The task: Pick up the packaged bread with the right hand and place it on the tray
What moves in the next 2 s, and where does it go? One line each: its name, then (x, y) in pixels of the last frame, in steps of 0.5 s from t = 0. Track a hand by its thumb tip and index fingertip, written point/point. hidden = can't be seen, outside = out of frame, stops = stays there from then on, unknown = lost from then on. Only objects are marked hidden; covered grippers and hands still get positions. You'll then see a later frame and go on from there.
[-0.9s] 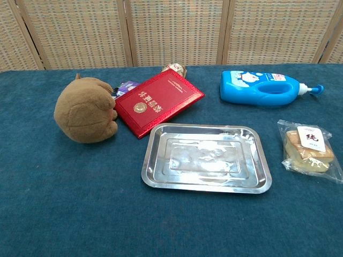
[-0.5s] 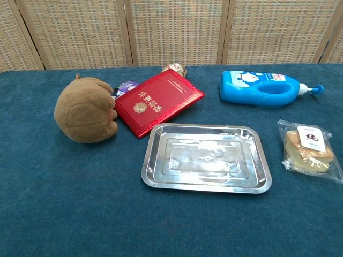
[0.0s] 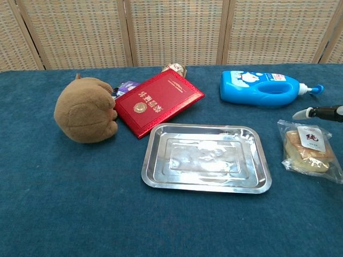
packaged bread: (309, 151) (299, 145) (257, 125) (201, 144) (186, 157)
five-fingered robot hand: (342, 163)/(294, 117) (322, 168)/(282, 122) (274, 141)/(241, 102) (218, 154)/(185, 123) (222, 138)/(180, 90)

